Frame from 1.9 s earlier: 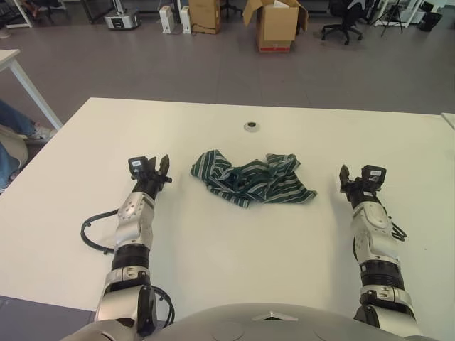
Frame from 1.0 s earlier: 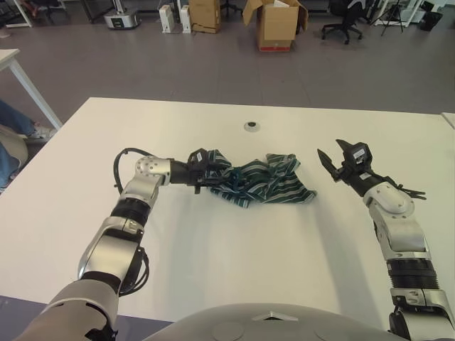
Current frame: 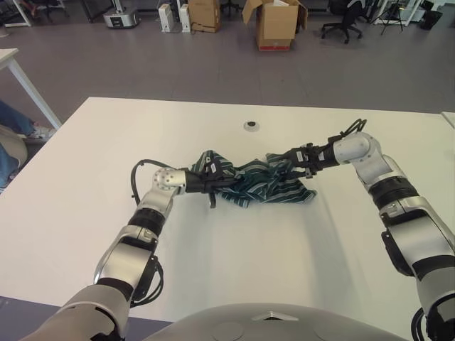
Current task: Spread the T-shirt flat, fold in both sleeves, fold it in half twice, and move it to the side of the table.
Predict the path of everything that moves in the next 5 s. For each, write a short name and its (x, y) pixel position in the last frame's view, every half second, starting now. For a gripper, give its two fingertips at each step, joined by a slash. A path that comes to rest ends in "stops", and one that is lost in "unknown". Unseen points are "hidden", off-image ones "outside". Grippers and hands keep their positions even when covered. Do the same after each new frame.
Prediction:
green striped T-shirt: (253, 180) (257, 134) (262, 88) (261, 98) (254, 192) (252, 245) (260, 235) (269, 226) (263, 210) (254, 203) (252, 202)
left gripper: (237, 178)/(239, 182) outside outside outside outside (187, 298)/(189, 303) (200, 229)/(203, 236) (214, 159)/(216, 170) (220, 166)/(220, 177) (218, 134)/(218, 145) (171, 180)/(176, 185)
right gripper: (281, 177)/(274, 158) outside outside outside outside (324, 295)/(324, 290) (303, 239)/(305, 234) (282, 184)/(287, 178) (292, 144)/(298, 139) (296, 139)/(304, 134) (306, 161)/(314, 158)

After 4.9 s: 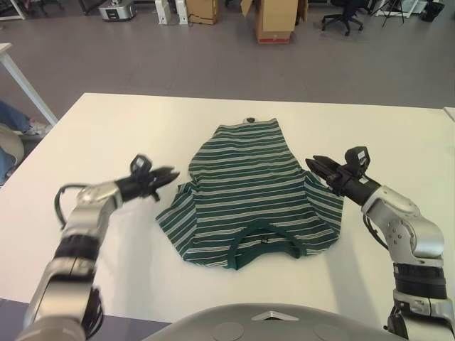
green striped T-shirt: (252, 202) (252, 202) (252, 202) (252, 202) (252, 202) (252, 202) (252, 202) (252, 202) (252, 202) (235, 199) (234, 198)
left gripper: (175, 168)/(181, 173) (156, 231)/(160, 234) (155, 215)/(160, 218) (157, 198)/(162, 201) (164, 183)/(170, 187) (161, 180)/(165, 183) (163, 192)/(166, 195) (165, 207)/(169, 211) (171, 216)/(173, 220) (149, 205)/(151, 208) (170, 195)/(171, 198)
right gripper: (305, 159)/(313, 156) (311, 170)/(319, 168) (307, 169)/(316, 167) (302, 170)/(311, 167) (296, 175)/(302, 173) (298, 179)/(303, 176) (297, 182)/(303, 179) (296, 185)/(302, 183) (295, 187)/(301, 185) (295, 188)/(301, 185) (292, 190)/(299, 187)

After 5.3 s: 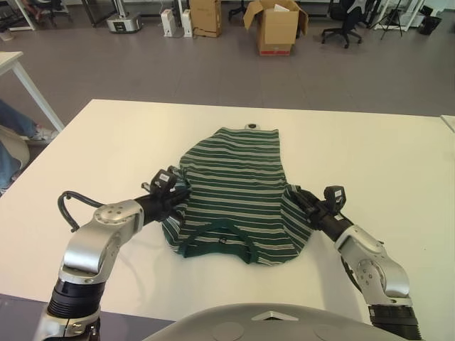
green striped T-shirt: (237, 198) (238, 198) (241, 200) (243, 203) (245, 204) (245, 204) (249, 203) (246, 202) (240, 200) stops
left gripper: (189, 190)/(191, 193) (225, 196)/(228, 200) (216, 203)/(218, 209) (206, 210)/(207, 218) (202, 212)/(203, 222) (202, 212)/(203, 222) (204, 212)/(205, 221) (201, 198)/(205, 209) (196, 196)/(196, 205) (191, 207)/(190, 217) (200, 232)/(195, 245)
right gripper: (290, 191)/(297, 189) (291, 192)/(298, 189) (301, 198)/(306, 196) (311, 205)/(314, 203) (317, 208)/(319, 205) (309, 215)/(311, 211) (323, 207)/(325, 204) (305, 200)/(307, 197) (276, 200)/(280, 196) (306, 199)/(312, 189) (302, 251)/(297, 232)

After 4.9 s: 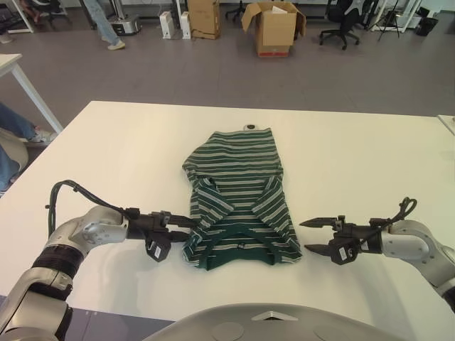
green striped T-shirt: (240, 200) (243, 218) (239, 229) (241, 196) (239, 186) (237, 178) (237, 178) (235, 180) (230, 185) (230, 193) (234, 186)
left gripper: (200, 224)/(194, 238) (200, 263)/(197, 271) (198, 284)/(196, 288) (199, 178)/(199, 182) (201, 163)/(202, 167) (183, 157)/(189, 159) (189, 167)/(194, 172) (226, 194)/(223, 208) (235, 195)/(234, 210) (234, 186)/(235, 202) (218, 178)/(216, 190)
right gripper: (304, 246)/(299, 224) (294, 274)/(291, 264) (294, 278)/(293, 275) (299, 179)/(299, 174) (276, 159)/(276, 155) (282, 151)/(282, 147) (280, 164)/(282, 158) (264, 191)/(270, 181) (261, 184)/(266, 174) (257, 177)/(261, 164) (242, 201)/(250, 191)

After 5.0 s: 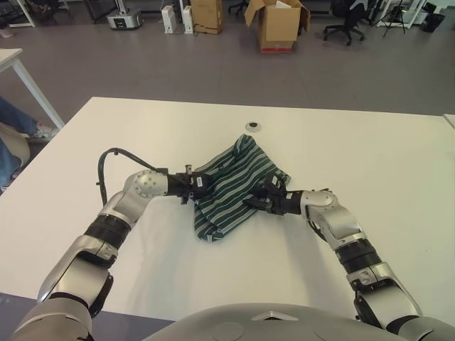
green striped T-shirt: (234, 186) (249, 209) (243, 202) (242, 195) (243, 184) (245, 187) (250, 197) (264, 226) (260, 223) (253, 218) (251, 217)
left gripper: (218, 178)/(216, 190) (217, 215)/(218, 229) (196, 188)/(206, 195) (214, 147)/(218, 158) (226, 171)/(225, 182) (226, 171)/(225, 183) (223, 176)/(222, 189) (218, 187)/(222, 200) (238, 163)/(239, 178) (213, 180)/(211, 197) (204, 212)/(202, 230)
right gripper: (242, 201)/(250, 191) (263, 215)/(267, 203) (269, 227)/(272, 215) (274, 214)/(278, 203) (269, 198)/(274, 188) (258, 211)/(262, 200) (258, 228)/(260, 215) (288, 247)/(286, 232) (279, 233)/(278, 218) (292, 231)/(294, 215) (309, 231)/(312, 212)

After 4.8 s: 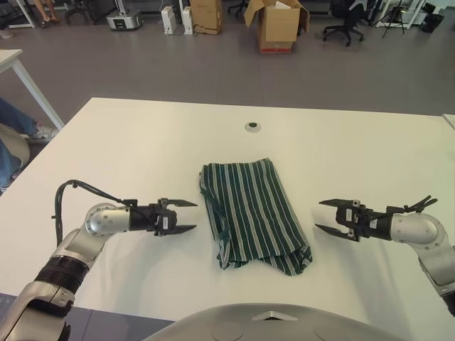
green striped T-shirt: (252, 215) (250, 219) (249, 222) (247, 223) (245, 222) (238, 219) (226, 204) (224, 201) (224, 201) (223, 200) (222, 197)
left gripper: (198, 205)/(197, 226) (212, 223)/(209, 236) (226, 241)/(222, 247) (221, 232)/(218, 235) (205, 204)/(204, 208) (206, 189)/(206, 192) (194, 157)/(199, 162) (218, 192)/(221, 206) (239, 216)/(239, 231) (247, 227)/(247, 239) (236, 211)/(237, 216)
right gripper: (314, 224)/(318, 203) (302, 241)/(303, 226) (289, 258)/(288, 249) (286, 245)/(285, 239) (289, 212)/(288, 206) (277, 191)/(277, 187) (274, 183)/(272, 180) (274, 184)/(279, 175) (276, 183)/(283, 173) (278, 180)/(285, 171) (278, 181)/(286, 171)

